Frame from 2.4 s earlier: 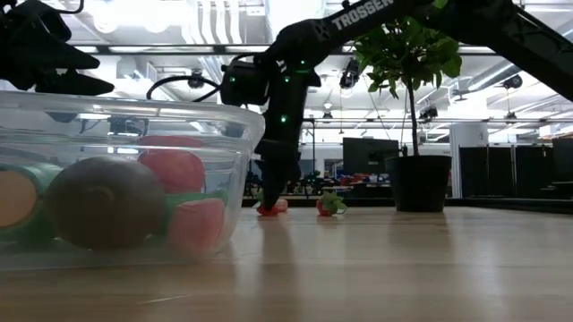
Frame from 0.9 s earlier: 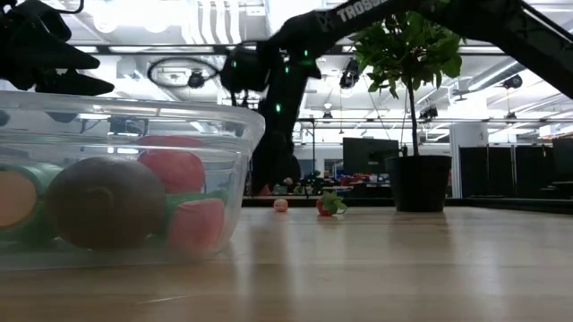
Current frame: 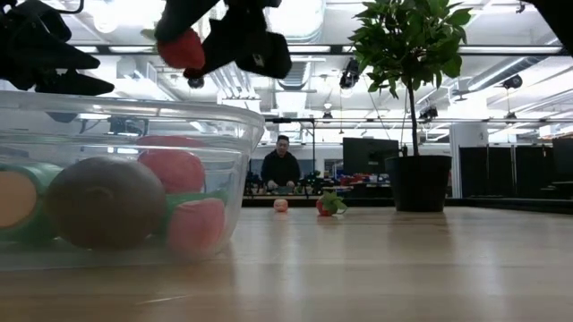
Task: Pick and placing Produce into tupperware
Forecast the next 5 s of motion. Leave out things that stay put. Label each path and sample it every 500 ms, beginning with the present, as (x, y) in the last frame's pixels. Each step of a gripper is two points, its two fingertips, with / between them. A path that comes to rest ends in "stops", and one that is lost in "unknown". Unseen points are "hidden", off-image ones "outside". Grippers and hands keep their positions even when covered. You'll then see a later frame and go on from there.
red strawberry with green leaves: (178, 47) (173, 125) (188, 181) (176, 182) stops
red strawberry with green leaves: (330, 205) (330, 205) (330, 205) (330, 205) (330, 205) (330, 205) (330, 205) (330, 205) (333, 205) (323, 177) (239, 55)
robot's right gripper: (168, 44)/(189, 74) (134, 81)/(166, 115) (161, 57)/(203, 97) (296, 138)/(316, 141) (330, 180)/(350, 177) (309, 188)/(333, 188) (313, 209)/(336, 206) (314, 212)/(332, 209) (320, 213)/(333, 211) (312, 185)/(326, 185) (219, 51)/(242, 78)

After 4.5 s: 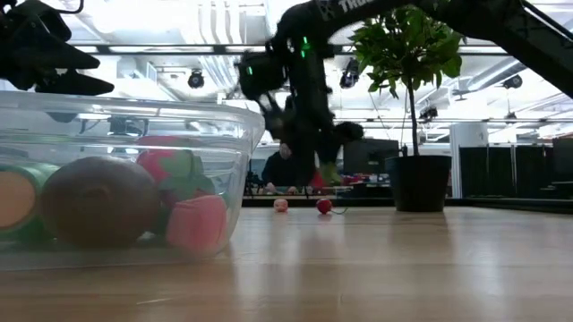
red strawberry with green leaves: (176, 182) (176, 182) (176, 184) (174, 193) stops
red strawberry with green leaves: (323, 177) (239, 55) (171, 94) (189, 181) stops
dark red cherry: (324, 207) (324, 207) (324, 207) (324, 207) (324, 207) (324, 207) (325, 207) (327, 207) (326, 201) (295, 182) (223, 155)
robot's right gripper: (312, 185)/(326, 185) (219, 51)/(242, 78) (131, 73)/(167, 111) (153, 89)/(193, 124) (297, 148)/(316, 149) (315, 192)/(329, 190) (325, 209)/(338, 206) (319, 211)/(330, 209) (324, 211)/(329, 210) (297, 169)/(302, 173) (214, 48)/(223, 65)

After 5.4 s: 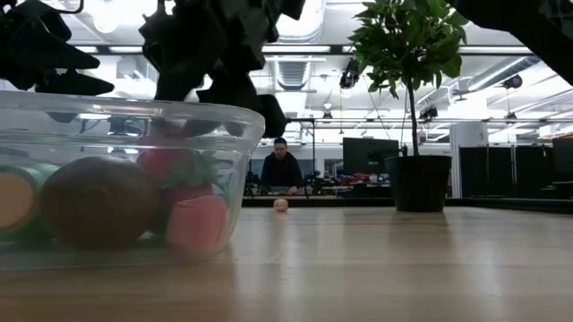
dark red cherry: (167, 133) (115, 159) (95, 169) stops
robot's right gripper: (161, 115)/(182, 138) (209, 107)/(237, 128) (261, 158)/(279, 163) (272, 199)/(289, 199) (274, 201)/(289, 201) (282, 203)/(297, 202) (274, 201)/(291, 202) (276, 202)/(290, 203) (276, 202)/(292, 203) (279, 203)/(292, 205) (279, 205)/(289, 206)

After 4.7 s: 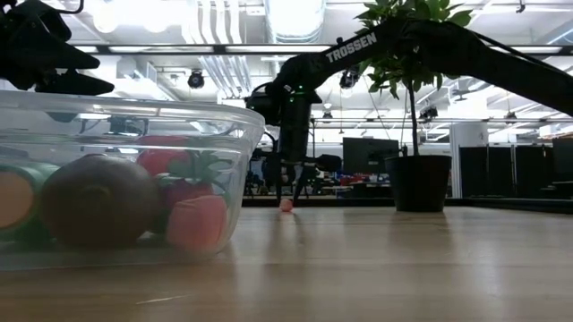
small pink fruit: (286, 206) (281, 203) (260, 180) (206, 72) (150, 75) (173, 171) (170, 185) stops
robot's right gripper: (279, 203)/(292, 204) (279, 205)/(287, 206) (258, 179)/(265, 181) (205, 73)/(216, 82) (136, 38)/(161, 62) outside/(117, 3) outside outside outside outside outside

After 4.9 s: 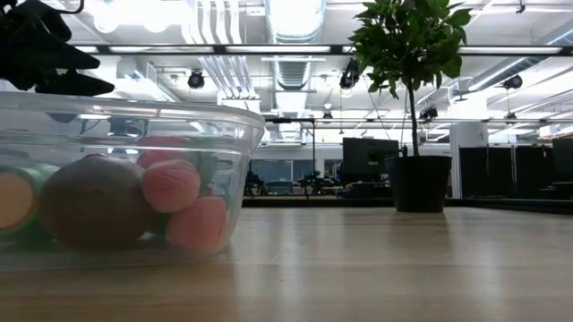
robot's right gripper: outside outside outside outside/(468, 12) (481, 11)/(457, 40) (476, 20)/(454, 48) stops

